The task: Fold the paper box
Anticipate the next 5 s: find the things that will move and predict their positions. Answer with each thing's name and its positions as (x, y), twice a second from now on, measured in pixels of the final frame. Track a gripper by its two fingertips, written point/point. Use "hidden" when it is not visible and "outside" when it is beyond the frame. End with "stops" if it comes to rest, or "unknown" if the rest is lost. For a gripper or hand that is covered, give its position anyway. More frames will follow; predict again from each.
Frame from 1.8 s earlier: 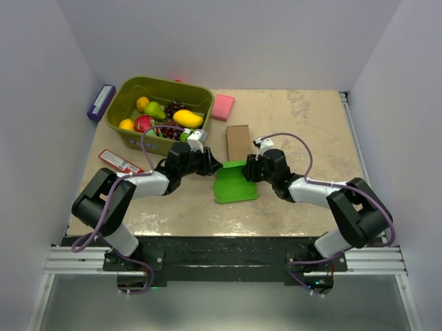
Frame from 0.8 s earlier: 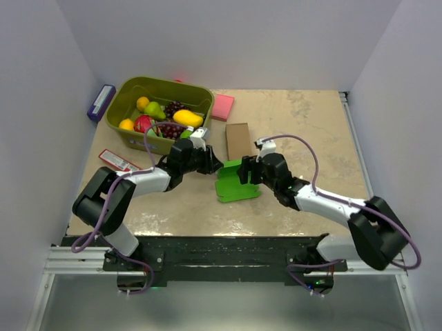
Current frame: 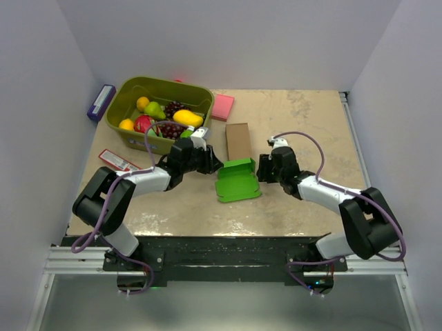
robot's right gripper: (257, 173)/(267, 172) (251, 165)/(260, 163) (249, 166)/(257, 163) (249, 169)/(257, 166) (247, 172)/(255, 167) (241, 175)/(249, 170) (248, 164)/(262, 159) (255, 171)/(264, 169) (251, 172)/(260, 169) (246, 169)/(255, 165) (245, 165)/(249, 163)

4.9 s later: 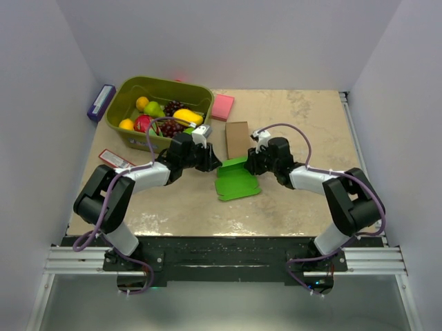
green paper box: (237, 179) (237, 178) (237, 178) (237, 177) (235, 181) (232, 188) (232, 189) (231, 188) (232, 187) (232, 186) (233, 183)
robot's left gripper: (217, 163)/(221, 164) (217, 163)/(221, 164) (218, 162)/(221, 164) (217, 162)/(220, 163) (208, 163)/(220, 168) (207, 175)/(220, 183) (207, 180)/(218, 186) (211, 179)/(217, 181) (212, 178)/(215, 179) stops
robot's right gripper: (244, 165)/(249, 163) (247, 163)/(248, 162) (247, 160)/(248, 160) (248, 160)/(249, 160) (247, 165)/(248, 165) (244, 174)/(245, 173) (242, 173)/(244, 173) (243, 175)/(244, 175) (244, 173)/(246, 173) stops

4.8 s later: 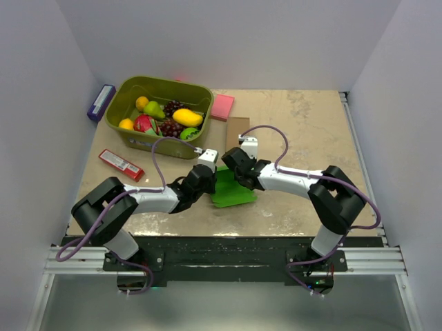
green paper box: (232, 185) (234, 179) (239, 187) (241, 186) (240, 185) (236, 186) (229, 188) (226, 188) stops
robot's left gripper: (211, 177)/(215, 178) (213, 177)/(217, 178) (214, 173)/(225, 176) (215, 173)/(227, 177) (217, 175)/(227, 178) (217, 172)/(221, 174) (218, 171)/(219, 172) (216, 172)/(217, 172) (214, 174)/(215, 174) stops
robot's right gripper: (246, 172)/(247, 172) (245, 170)/(248, 171) (244, 172)/(263, 172) (266, 171)/(284, 174) (262, 170)/(277, 171) (255, 167)/(265, 166) (255, 171)/(264, 169) (245, 188)/(253, 185) (245, 191)/(251, 187) (242, 189)/(246, 187) (239, 183)/(244, 182)

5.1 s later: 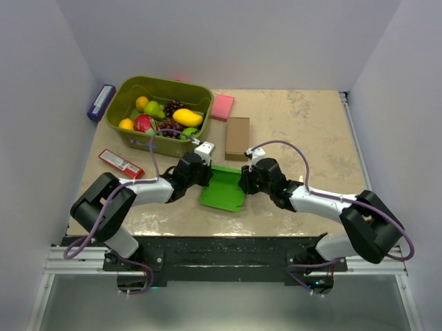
green paper box: (224, 188) (226, 183) (225, 182) (226, 183) (227, 186) (228, 188) (228, 188) (228, 188) (228, 188) (230, 185) (233, 183)
robot's left gripper: (212, 174)/(212, 174) (210, 173)/(211, 173) (208, 174)/(208, 174) (207, 176)/(208, 176) (209, 175)/(213, 177) (208, 173)/(218, 177) (198, 176)/(211, 182) (203, 174)/(212, 180) (207, 174)/(213, 178) (210, 173)/(213, 175) (213, 171)/(216, 173)
robot's right gripper: (239, 183)/(243, 181) (242, 173)/(243, 173) (240, 167)/(240, 167) (239, 166)/(239, 166) (236, 177)/(250, 176) (236, 179)/(255, 176) (246, 187)/(262, 185) (242, 181)/(254, 178) (241, 178)/(250, 175) (240, 176)/(246, 174) (241, 178)/(243, 177)

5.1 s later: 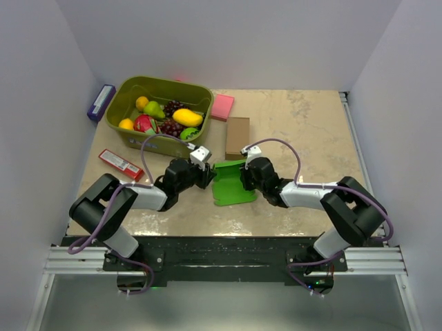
green paper box: (233, 183) (233, 183) (233, 183) (233, 183) (224, 181) (218, 189) (214, 194) stops
robot's left gripper: (213, 170)/(216, 173) (213, 170)/(218, 173) (206, 171)/(216, 179) (201, 174)/(211, 181) (206, 167)/(215, 174) (197, 163)/(205, 169) (177, 142)/(191, 150) (182, 169)/(195, 173) (191, 170)/(205, 176) (196, 168)/(205, 174) (205, 168)/(205, 168)
robot's right gripper: (241, 178)/(243, 177) (230, 180)/(245, 173) (230, 169)/(244, 158) (234, 168)/(244, 157) (239, 166)/(240, 164) (234, 174)/(234, 173) (229, 178)/(229, 177) stops

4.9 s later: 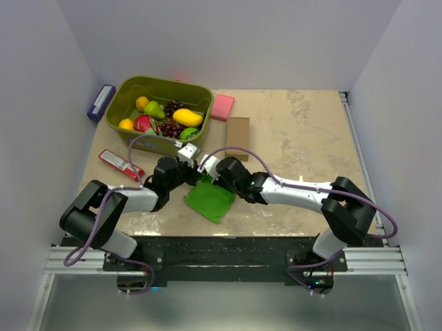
green paper box: (211, 196) (217, 194) (218, 193) (218, 192) (221, 190) (223, 188) (226, 189) stops
robot's left gripper: (204, 168)/(204, 168) (203, 171)/(203, 171) (199, 173)/(199, 173) (198, 174)/(198, 174) (198, 175)/(198, 175) (200, 176)/(200, 176) (199, 175)/(212, 182) (181, 182)/(196, 184) (194, 184)/(206, 188) (201, 182)/(213, 187) (206, 178)/(215, 182)
robot's right gripper: (227, 177)/(227, 177) (223, 174)/(237, 166) (212, 182)/(223, 190) (215, 169)/(221, 179) (222, 164)/(226, 173) (224, 166)/(224, 166) (227, 168)/(227, 168) stops

